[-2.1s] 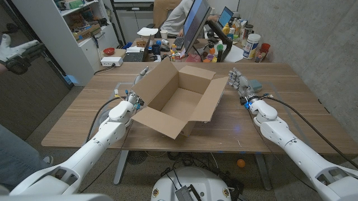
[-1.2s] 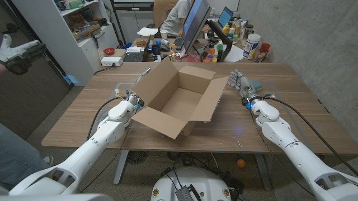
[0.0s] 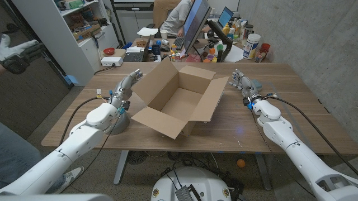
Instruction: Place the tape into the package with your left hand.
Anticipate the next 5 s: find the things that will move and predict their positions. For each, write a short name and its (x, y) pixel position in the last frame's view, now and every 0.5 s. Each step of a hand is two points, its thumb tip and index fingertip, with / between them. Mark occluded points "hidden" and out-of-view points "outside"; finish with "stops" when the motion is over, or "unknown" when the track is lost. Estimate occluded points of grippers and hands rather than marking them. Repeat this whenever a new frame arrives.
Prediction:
left robot hand: (139, 70)/(142, 74) (134, 69)/(135, 71) (136, 71)/(134, 67) (136, 79)/(134, 74) (130, 88)/(128, 80) (124, 96)/(122, 86) (117, 105)/(115, 93) (115, 111)/(114, 101) (111, 115)/(110, 108) (102, 116)/(99, 109) (100, 114)/(95, 107)
gloved human hand: (5, 35)/(37, 41) (2, 34)/(34, 40) (0, 35)/(32, 40) (0, 35)/(30, 40) (0, 35)/(29, 40) (0, 35)/(28, 40) (0, 35)/(29, 40) (0, 36)/(31, 42) stops

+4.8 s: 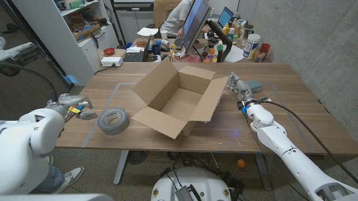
left robot hand: (97, 116)/(92, 108) (105, 112)/(100, 106) (114, 111)/(108, 105) (116, 114)/(109, 110) (117, 116)/(108, 114) (116, 117)/(106, 116) (115, 118)/(107, 117) (118, 119)/(109, 118) (120, 119)/(111, 118) (124, 121)/(114, 118) (129, 123)/(118, 119)
right robot hand: (233, 73)/(230, 76) (234, 73)/(231, 76) (235, 72)/(232, 76) (235, 72)/(233, 76) (236, 72)/(233, 76) (239, 70)/(235, 74) (240, 69)/(236, 73) (240, 71)/(236, 74) stops
gloved human hand: (1, 37)/(32, 44) (2, 37)/(34, 44) (4, 37)/(36, 44) (6, 37)/(38, 44) (6, 37)/(38, 44) (5, 35)/(38, 41) (6, 36)/(39, 43) (9, 38)/(41, 44) (12, 39)/(43, 45) stops

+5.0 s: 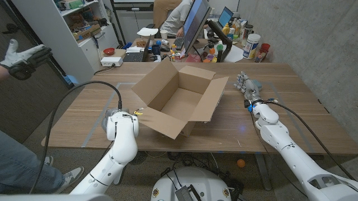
gray duct tape roll: (116, 122) (119, 122) (121, 122) (123, 122) (119, 119) (112, 117) (107, 114) (105, 106) (107, 97) (106, 92) (101, 85)
left robot hand: (129, 123)/(118, 119) (131, 123)/(120, 119) (133, 123)/(122, 120) (134, 122)/(124, 119) (133, 118)/(122, 117) (125, 118)/(116, 113) (120, 117)/(111, 111) (118, 108)/(109, 102) (120, 100)/(112, 92) (119, 95)/(110, 87) (115, 89)/(106, 80)
right robot hand: (242, 72)/(238, 75) (243, 72)/(239, 75) (244, 72)/(240, 75) (246, 71)/(241, 74) (246, 69)/(242, 72) (247, 65)/(242, 69) stops
gloved human hand: (13, 40)/(44, 46) (11, 38)/(43, 45) (9, 37)/(41, 44) (6, 36)/(39, 42) (1, 32)/(35, 38) (0, 30)/(34, 36) (0, 30)/(32, 35) (0, 30)/(32, 35) (0, 30)/(34, 36) stops

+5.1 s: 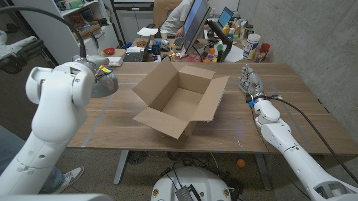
gray duct tape roll: (99, 84) (95, 80) (101, 73) (115, 69) (126, 71) (133, 73) (142, 72) (151, 72) (160, 73) (168, 78) (172, 81)
left robot hand: (113, 88)/(104, 79) (109, 84)/(100, 75) (114, 78)/(106, 68) (125, 75)/(120, 64) (134, 78)/(131, 66) (138, 80)/(137, 68) (145, 79)/(147, 68) (153, 79)/(156, 68) (161, 80)/(165, 69) (168, 84)/(173, 74) (172, 87)/(178, 77)
right robot hand: (247, 64)/(243, 68) (246, 65)/(242, 68) (246, 65)/(242, 69) (248, 66)/(244, 69) (249, 66)/(245, 70) (249, 66)/(245, 70) (250, 67)/(246, 70) (251, 68)/(247, 71) (252, 68)/(248, 71) stops

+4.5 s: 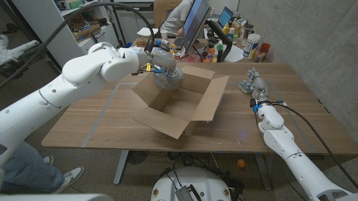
gray duct tape roll: (168, 78) (172, 81) (177, 84) (181, 87) (187, 90) (190, 94) (191, 97) (191, 99) (191, 101) (191, 106) (191, 106)
left robot hand: (168, 84)/(173, 74) (172, 87)/(178, 77) (176, 90)/(182, 81) (180, 93)/(186, 84) (185, 96)/(191, 87) (189, 99)/(195, 91) (190, 100)/(196, 93) (190, 100)/(195, 93) (190, 100)/(195, 94) (192, 96)/(191, 87) (194, 81)/(189, 70)
right robot hand: (253, 68)/(248, 71) (254, 68)/(249, 71) (256, 67)/(251, 70) (256, 67)/(252, 70) (257, 67)/(252, 70) (257, 67)/(253, 71) (257, 67)/(252, 71) (255, 67)/(251, 71) (254, 67)/(250, 70) (255, 65)/(251, 68) (258, 60)/(253, 63)
gloved human hand: (3, 35)/(38, 42) (4, 35)/(39, 41) (5, 35)/(40, 41) (7, 35)/(41, 41) (8, 36)/(42, 42) (9, 37)/(43, 43) (9, 36)/(43, 42) (7, 35)/(42, 42) (6, 35)/(41, 41) (3, 31)/(36, 36) (0, 21)/(23, 24)

